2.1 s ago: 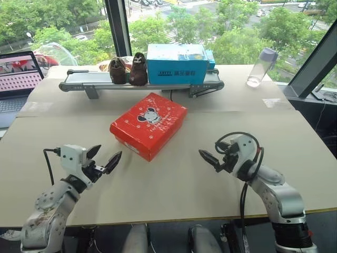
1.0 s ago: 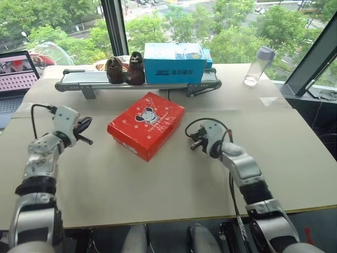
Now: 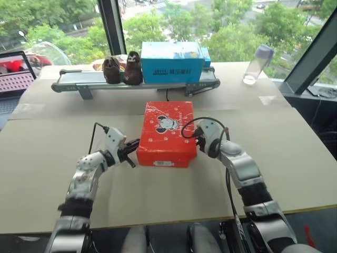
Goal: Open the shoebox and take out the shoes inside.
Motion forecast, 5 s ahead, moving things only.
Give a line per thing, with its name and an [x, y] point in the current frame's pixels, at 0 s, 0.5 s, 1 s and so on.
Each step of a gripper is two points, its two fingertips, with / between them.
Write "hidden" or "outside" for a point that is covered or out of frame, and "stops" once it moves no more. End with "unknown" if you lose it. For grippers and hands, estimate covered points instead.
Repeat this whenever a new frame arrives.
red shoebox: [167, 135] [173, 150] [172, 152] [170, 150] [153, 144] [132, 138] [138, 148] stops
left gripper: [138, 139]/[141, 141] [133, 158]/[137, 162] [103, 126]/[114, 142] [99, 115]/[105, 143] [88, 106]/[93, 141] [73, 90]/[79, 131] [75, 104]/[79, 139] [83, 113]/[87, 140] [86, 114]/[90, 141] [87, 115]/[92, 142] [88, 119]/[94, 145]
right gripper: [192, 135]/[194, 133] [205, 153]/[209, 149] [218, 146]/[229, 137] [199, 157]/[203, 145] [163, 138]/[163, 134] [113, 125]/[113, 123] [131, 117]/[132, 115] [168, 146]/[169, 144] [166, 155]/[159, 142] [165, 165]/[150, 141] [166, 164]/[154, 149]

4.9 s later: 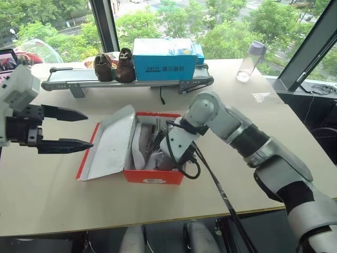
red shoebox: [136, 147] [137, 147] [141, 143] [146, 139] [159, 128] [159, 124] [157, 124] [157, 124] [157, 124] [163, 125] [174, 126]
grey sneaker with white sole: [167, 148] [168, 148] [171, 140] [174, 131] [177, 93] [235, 64] [251, 120] [251, 134] stops
grey sneaker with white sole: [143, 146] [144, 146] [149, 143] [156, 139] hidden hidden hidden hidden hidden hidden [183, 127]
left gripper: [88, 119]/[94, 145] [88, 120]/[94, 147] [93, 118]/[99, 144] [100, 114]/[105, 140] [104, 113]/[109, 139] [108, 113]/[112, 138] stops
right gripper: [166, 165]/[153, 148] [165, 158]/[162, 152] [165, 149]/[160, 143] [164, 137]/[159, 132] [164, 92]/[164, 85] [222, 62]/[223, 57] [237, 116]/[237, 110] [234, 126]/[239, 104] [190, 104]/[192, 88] [190, 115]/[192, 111] [215, 130]/[216, 127]

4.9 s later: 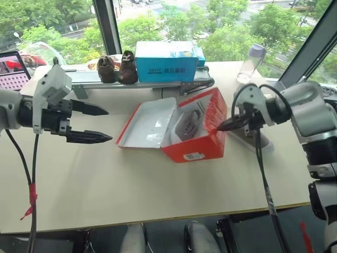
red shoebox: [176, 127] [167, 123] [157, 119] [153, 118] [153, 118] [152, 118] [151, 119] [150, 119] [145, 122] [147, 122] [147, 122]
grey sneaker with white sole: [186, 128] [172, 122] [158, 117] [154, 116] [152, 116] [152, 116] [151, 117] [149, 117] [140, 120] [146, 121] [148, 121]
right gripper: [217, 130]/[219, 127] [206, 131]/[207, 128] [194, 132]/[195, 130] [179, 120]/[180, 112] [167, 120]/[168, 109] [160, 123]/[161, 111] [154, 126]/[155, 113] [150, 125]/[153, 114] [144, 130]/[145, 124] [156, 117]/[162, 108] [156, 123]/[161, 110]

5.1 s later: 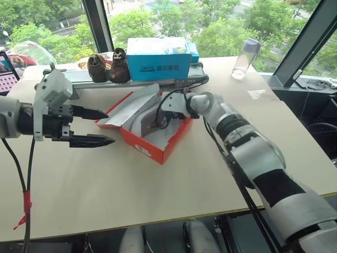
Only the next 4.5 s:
red shoebox: [147, 122] [147, 122] [150, 122] [152, 123] [154, 123] stops
grey sneaker with white sole: [148, 121] [148, 121] [155, 104] [162, 86] [180, 65] [199, 107] [217, 150] [204, 152] [199, 153] [200, 154]
left gripper: [110, 117]/[115, 141] [106, 119]/[114, 142] [107, 115]/[115, 139] [108, 112]/[116, 136] [111, 109]/[117, 132] [116, 109]/[121, 133] [121, 110]/[125, 133] [116, 110]/[123, 132] [94, 101]/[111, 115] [85, 136]/[106, 141]
right gripper: [155, 125]/[159, 111] [153, 125]/[156, 116] [161, 104]/[163, 96] [168, 83]/[169, 76] [186, 48]/[187, 43] [202, 91]/[203, 86] [219, 133]/[220, 130] [203, 129]/[207, 113] [221, 116]/[229, 105] [225, 133]/[241, 127]

